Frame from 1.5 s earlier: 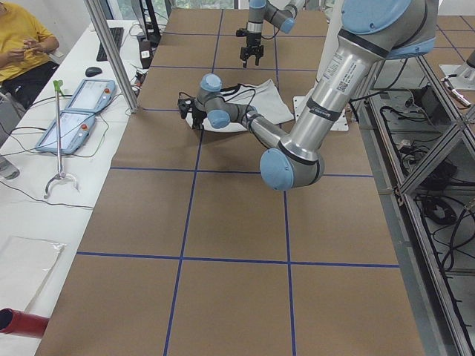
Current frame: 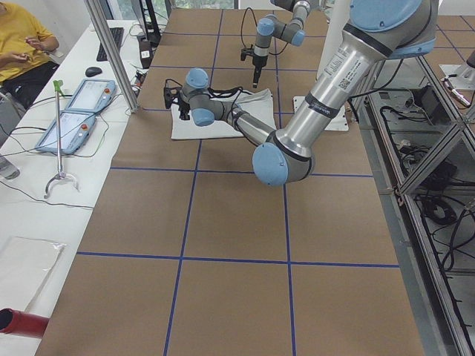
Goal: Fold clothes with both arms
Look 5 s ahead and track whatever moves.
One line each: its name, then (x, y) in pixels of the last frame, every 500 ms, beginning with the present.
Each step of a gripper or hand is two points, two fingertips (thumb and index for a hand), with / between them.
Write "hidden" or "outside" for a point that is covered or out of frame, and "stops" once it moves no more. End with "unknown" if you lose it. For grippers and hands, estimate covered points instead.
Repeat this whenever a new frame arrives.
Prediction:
human hand on the right: (32, 39)/(25, 40) (33, 41)/(26, 44) (33, 42)/(27, 48) (33, 44)/(27, 49) (32, 46)/(27, 51) (32, 46)/(27, 52) (33, 46)/(27, 51) (30, 44)/(24, 48) stops
robot's right gripper: (255, 89)/(257, 81) (255, 95)/(252, 84) (256, 99)/(250, 88) (256, 102)/(250, 91) (253, 94)/(247, 83) (252, 86)/(245, 75) (244, 91)/(238, 80) (238, 99)/(232, 87) (230, 103)/(225, 91) (218, 91)/(213, 80) (211, 86)/(206, 74)

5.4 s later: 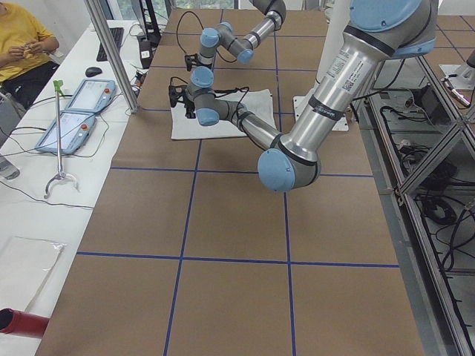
robot's right gripper: (203, 91)/(199, 80) (197, 98)/(194, 86) (195, 98)/(193, 86) (190, 89)/(188, 78) (203, 87)/(204, 77) (224, 89)/(231, 82) (244, 94)/(253, 89) (254, 96)/(265, 91) (257, 97)/(268, 92) stops

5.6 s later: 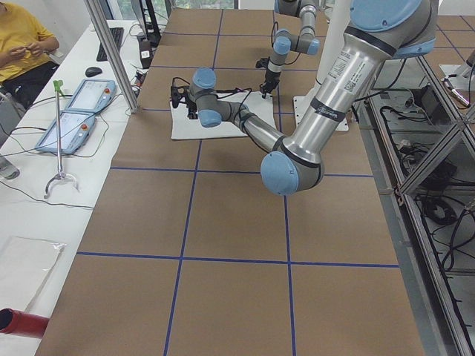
human hand on the left: (24, 47)/(27, 50) (24, 47)/(27, 50) (25, 48)/(29, 51) (25, 49)/(30, 52) (26, 49)/(30, 52) (25, 49)/(30, 52) (25, 49)/(30, 52) (25, 47)/(29, 50) (13, 26)/(14, 26) (3, 8)/(0, 5) (5, 10)/(2, 5)
robot's left gripper: (189, 117)/(188, 108) (191, 118)/(190, 110) (198, 113)/(196, 104) (235, 107)/(231, 99) (263, 122)/(257, 114) (274, 133)/(269, 125) (275, 135)/(270, 129) (277, 135)/(274, 131) (275, 133)/(274, 132) (276, 119)/(276, 118) (279, 103)/(279, 103)
robot's right gripper: (263, 99)/(269, 96) (264, 98)/(265, 98) (264, 95)/(265, 95) (265, 95)/(266, 94) (265, 95)/(266, 94) (265, 95)/(266, 94) (265, 95)/(266, 95) (265, 95)/(266, 94) (265, 95)/(266, 94) (270, 92)/(271, 92) (277, 83)/(277, 82)

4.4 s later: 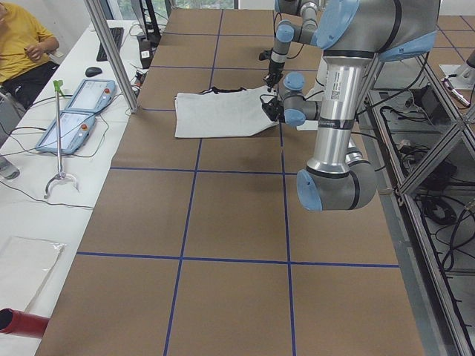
white shirt with black trim: (225, 113) (229, 111) (225, 110) (221, 111) (218, 111) (216, 112) stops
robot's left gripper: (276, 121)/(275, 120) (279, 104)/(279, 104) (265, 100)/(265, 100) (244, 102)/(244, 102) (227, 105)/(227, 105) (210, 109)/(210, 109) (189, 119)/(189, 117) (170, 129)/(168, 123) (172, 129)/(171, 122) (175, 125)/(175, 124) (174, 124)/(174, 124)
robot's right gripper: (269, 93)/(270, 93) (277, 84)/(278, 83) (263, 77)/(264, 77) (241, 75)/(242, 75) (219, 80)/(220, 80) (206, 85)/(207, 85) (200, 87)/(201, 86) (187, 77)/(197, 73) (186, 75)/(198, 71) (199, 86)/(208, 81) (213, 99)/(215, 97)

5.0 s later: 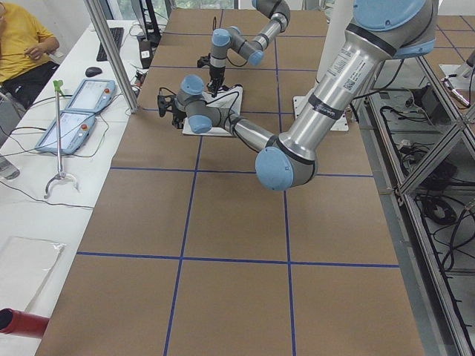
human hand on the left: (3, 9)/(1, 4) (3, 9)/(0, 5) (2, 9)/(0, 5) (9, 17)/(8, 14) (21, 31)/(24, 32) (34, 46)/(39, 50) (39, 47)/(45, 51) stops
human hand on the right: (30, 47)/(24, 51) (30, 47)/(24, 51) (30, 47)/(24, 51) (32, 47)/(25, 51) (34, 47)/(28, 52) (36, 47)/(31, 52) (39, 45)/(34, 50) stops
robot's left gripper: (174, 124)/(174, 124) (174, 124)/(174, 124) (175, 124)/(175, 124) (175, 125)/(175, 125) (176, 125)/(176, 125) (176, 125)/(176, 125) (176, 126)/(176, 126) (176, 129)/(176, 129) (177, 132)/(177, 132) (176, 143)/(176, 143) (170, 166)/(174, 158)
robot's right gripper: (213, 99)/(215, 97) (207, 107)/(207, 107) (189, 107)/(189, 107) (183, 98)/(183, 98) (202, 93)/(202, 93) (208, 100)/(208, 100) (193, 102)/(193, 102) (180, 94)/(180, 94) (179, 81)/(179, 81) (194, 59)/(194, 59) (212, 38)/(213, 34)

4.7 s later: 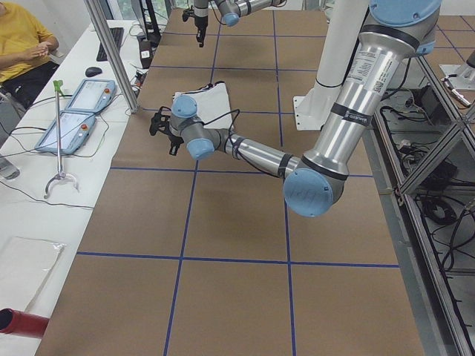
human hand on the left: (43, 47)/(48, 50) (40, 49)/(45, 53) (37, 50)/(42, 56) (40, 54)/(44, 59) (44, 58)/(49, 63) (48, 64)/(53, 67) (50, 73)/(55, 74) outside outside outside outside
human hand on the right: (41, 43)/(36, 47) (41, 44)/(37, 49) (41, 44)/(38, 51) (43, 48)/(42, 56) (46, 53)/(47, 61) (49, 59)/(52, 66) (53, 65)/(55, 70) outside outside outside outside
robot's left gripper: (174, 151)/(175, 149) (165, 177)/(173, 166) (170, 200)/(184, 180) (180, 219)/(194, 197) (186, 231)/(198, 207) (183, 233)/(194, 210) (183, 235)/(194, 211) (185, 238)/(196, 214) (181, 233)/(192, 210) stops
robot's right gripper: (202, 49)/(202, 48) (217, 27)/(219, 22) (230, 11)/(230, 4) (240, 9)/(240, 3) (241, 12)/(241, 6) (240, 12)/(240, 6) (237, 12)/(237, 5) (236, 13)/(236, 7) stops

